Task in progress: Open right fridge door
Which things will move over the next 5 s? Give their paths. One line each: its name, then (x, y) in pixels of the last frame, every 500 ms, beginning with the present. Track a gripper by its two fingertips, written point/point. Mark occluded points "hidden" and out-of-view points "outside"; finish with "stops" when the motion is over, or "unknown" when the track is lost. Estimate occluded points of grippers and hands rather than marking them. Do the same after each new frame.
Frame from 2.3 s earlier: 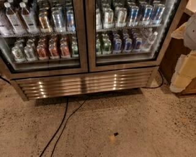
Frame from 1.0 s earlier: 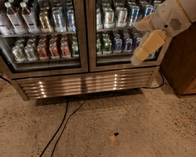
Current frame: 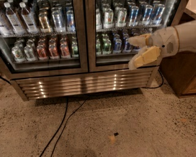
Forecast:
steel-framed glass fridge door: (132, 33) (132, 33) (132, 33) (136, 35) (140, 36) (141, 39) (143, 43) (144, 47) (147, 50) (150, 53) (150, 53)
robot gripper: (128, 40)/(130, 67) (126, 45)/(128, 69) (123, 40)/(123, 66) (122, 38)/(121, 65) (121, 36)/(119, 65) (121, 36)/(119, 65) (122, 36)/(119, 65) (122, 36)/(119, 65) (121, 36)/(119, 65) (121, 35)/(119, 64) (121, 29)/(120, 60)

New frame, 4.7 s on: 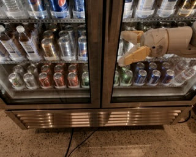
steel-framed glass fridge door: (150, 53) (150, 53) (150, 53) (150, 53) (150, 53) (150, 53) (150, 53) (150, 53) (150, 53) (152, 55) (157, 60)
robot gripper: (121, 34)/(119, 64) (121, 27)/(121, 58) (120, 23)/(121, 56) (119, 25)/(125, 58) (119, 25)/(128, 59) (119, 21)/(123, 56) (119, 16)/(120, 53) (120, 19)/(125, 54) (120, 23)/(129, 57) (118, 22)/(126, 56) (117, 26)/(126, 55)

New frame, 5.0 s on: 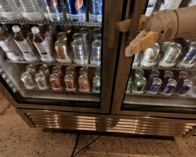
steel-framed glass fridge door: (157, 60) (157, 60) (157, 60) (157, 60) (153, 58) (147, 55) (141, 51) (120, 47) (108, 44) stops
robot gripper: (117, 26)/(126, 55) (117, 26)/(121, 50) (117, 26)/(116, 41) (116, 27)/(117, 34) (116, 30)/(117, 34) (116, 33)/(116, 37) (115, 36)/(115, 39) (114, 36)/(114, 40) (113, 36)/(114, 40) (111, 33)/(111, 37) (109, 30)/(109, 34)

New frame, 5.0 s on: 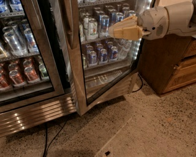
robot gripper: (109, 30)/(109, 34) (110, 22)/(111, 43) (112, 16)/(116, 49) (106, 17)/(115, 49) (103, 19)/(116, 49) (97, 18)/(112, 51) (94, 20)/(110, 53) (91, 22)/(109, 56) (89, 24)/(108, 58) (83, 26)/(106, 59) (80, 25)/(104, 60)

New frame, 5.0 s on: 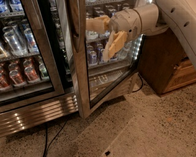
steel-framed glass fridge door: (112, 46) (112, 46) (113, 46) (111, 48) (98, 52) (98, 52) (98, 52) (96, 51) (90, 48) (92, 49) (99, 49)
robot gripper: (80, 25)/(104, 60) (81, 23)/(112, 57) (83, 22)/(113, 54) (86, 25)/(99, 45) (89, 32)/(91, 36) (90, 31)/(93, 38) (88, 32)/(99, 44) (85, 30)/(107, 50) (81, 21)/(120, 55) (89, 17)/(117, 59) (103, 21)/(118, 65)

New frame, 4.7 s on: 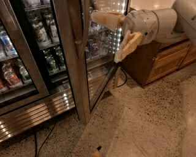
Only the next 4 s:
steel-framed glass fridge door: (92, 50) (102, 48) (111, 47) (117, 42) (149, 27) (166, 30) (172, 31) stops
robot gripper: (91, 16)/(116, 61) (108, 23)/(118, 67) (126, 30)/(121, 74) (136, 35)/(123, 78) (135, 35)/(122, 79) (135, 35)/(122, 79) (131, 36)/(117, 76) (124, 37)/(109, 72) (117, 38)/(102, 67)

